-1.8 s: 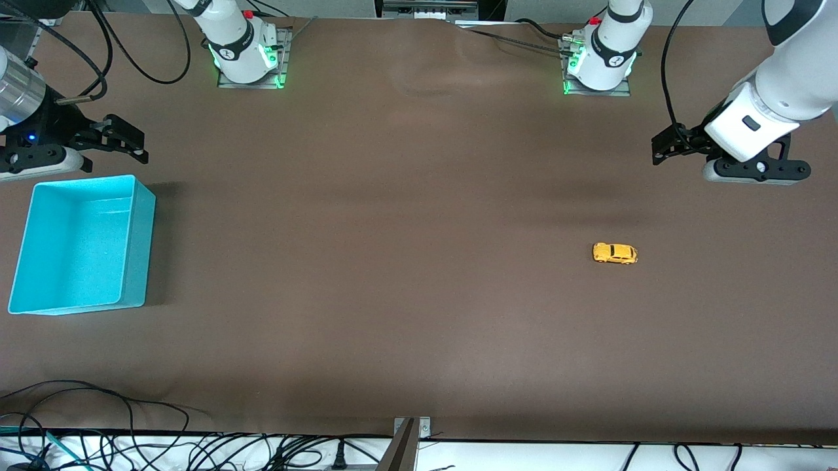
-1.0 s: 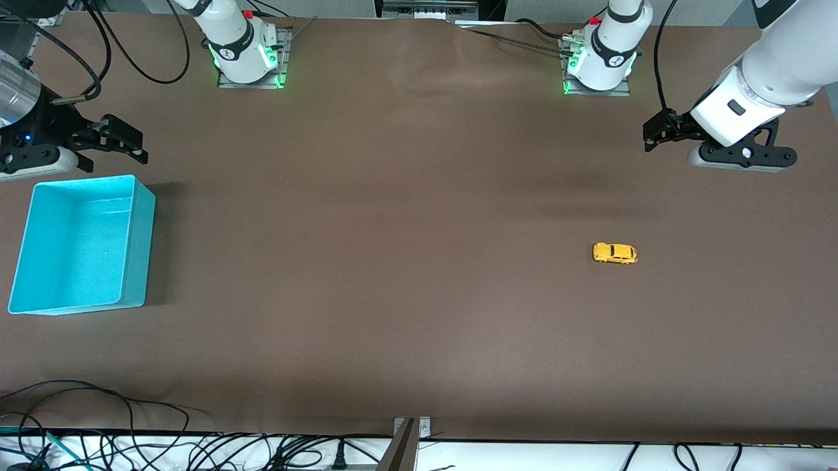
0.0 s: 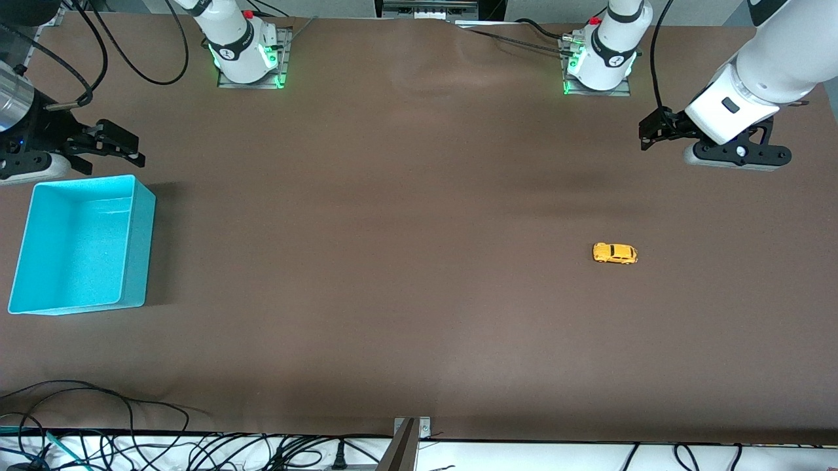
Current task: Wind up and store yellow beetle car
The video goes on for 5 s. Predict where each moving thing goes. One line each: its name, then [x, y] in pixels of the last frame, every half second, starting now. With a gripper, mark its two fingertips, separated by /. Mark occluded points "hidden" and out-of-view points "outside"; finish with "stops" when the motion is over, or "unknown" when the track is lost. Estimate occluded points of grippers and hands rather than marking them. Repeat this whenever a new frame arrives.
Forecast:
robot's left gripper: [645, 145]/[696, 149] [645, 145]/[695, 150] [646, 147]/[696, 151] [648, 147]/[698, 151] [648, 148]/[698, 152] [648, 151]/[698, 154] [651, 164]/[697, 178] [658, 185]/[692, 215] [650, 214]/[667, 251] [628, 236]/[636, 271] [620, 233]/[624, 267]
robot's right gripper: [92, 170]/[141, 163] [92, 177]/[140, 171] [105, 191]/[151, 186] [106, 187]/[153, 181] [105, 180]/[153, 175] [103, 178]/[151, 173] stops

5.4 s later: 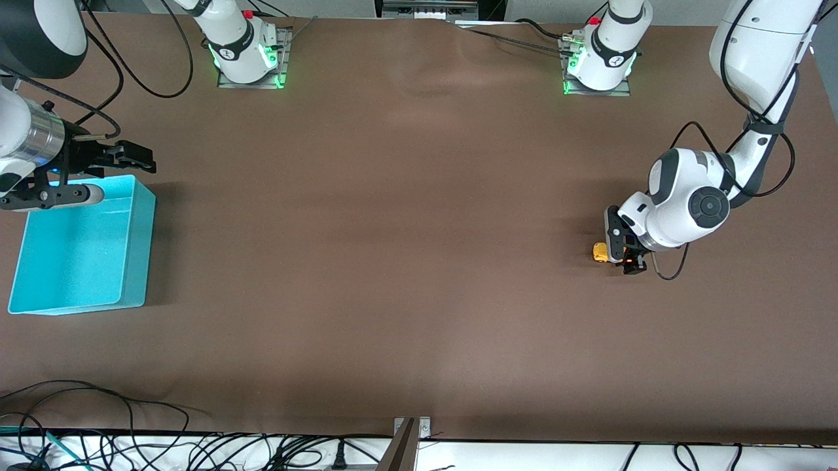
yellow toy beetle car: [615, 254] [616, 254] [617, 254] [632, 254] [661, 256] [685, 257] [703, 257] [662, 253] [581, 246] [395, 240] [191, 235]
robot's left gripper: [618, 233]/[621, 264] [617, 245]/[619, 259] [620, 245]/[621, 259] [623, 245]/[624, 259] [659, 247]/[661, 261] [698, 247]/[699, 261] [716, 248]/[717, 262] [718, 238]/[721, 264] [740, 231]/[745, 269] [739, 216]/[753, 256] [736, 210]/[757, 249]

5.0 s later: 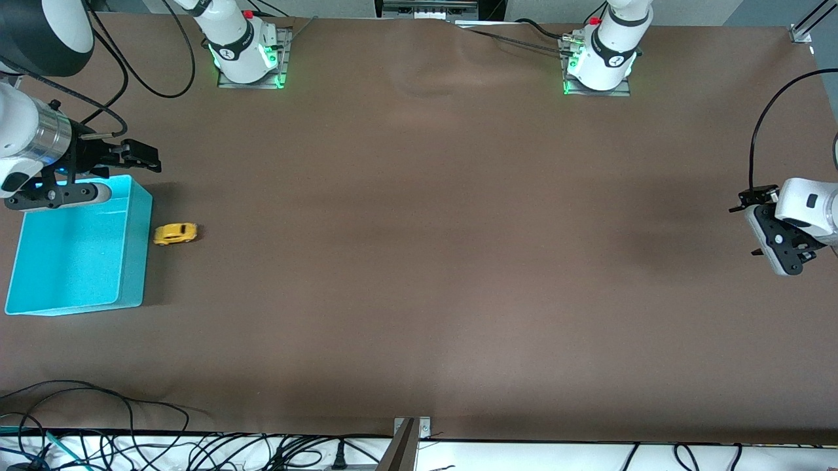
yellow toy beetle car: [175, 234] [183, 233] [190, 231] [194, 230] stops
robot's left gripper: [736, 209]/[757, 248] [725, 200]/[753, 237] [684, 183]/[723, 213] [650, 143]/[702, 159] [662, 131]/[713, 144] [664, 139]/[715, 151] [674, 144]/[724, 154] [673, 148]/[724, 156] [662, 147]/[714, 153] stops
robot's right gripper: [109, 173]/[157, 167] [109, 177]/[156, 167] [111, 205]/[154, 180] [107, 229]/[139, 194] [144, 228]/[162, 191] [159, 230]/[171, 193] [169, 233]/[178, 199] [175, 235]/[182, 201] [180, 239]/[185, 207] [185, 238]/[189, 211] [191, 236]/[193, 220]

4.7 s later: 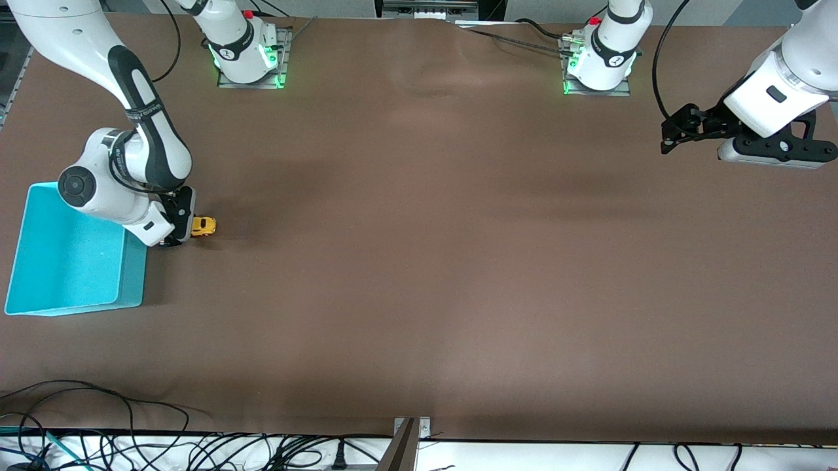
yellow toy beetle car: [195, 228] [197, 230] [159, 224] [121, 218] [88, 215] [87, 225] [94, 232] [97, 235] stops
robot's right gripper: [187, 235]/[190, 216] [190, 238]/[192, 222] [161, 237]/[163, 219] [109, 229]/[109, 210] [80, 226]/[79, 208] [81, 236]/[79, 219] [87, 241]/[86, 225] [95, 244]/[94, 228] [94, 246]/[93, 227] [88, 254]/[85, 225] [64, 256]/[63, 219]

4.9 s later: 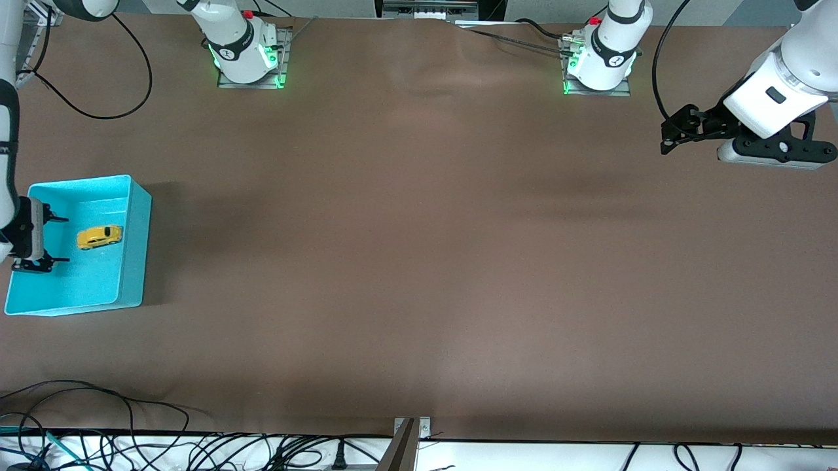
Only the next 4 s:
robot's right gripper: [67, 258]/[65, 221] [45, 239]/[53, 199] [68, 233]/[84, 193] [81, 233]/[104, 193] [108, 230]/[141, 199] [102, 192]/[144, 177] [104, 160]/[153, 157] [93, 150]/[143, 149] [60, 151]/[110, 151]

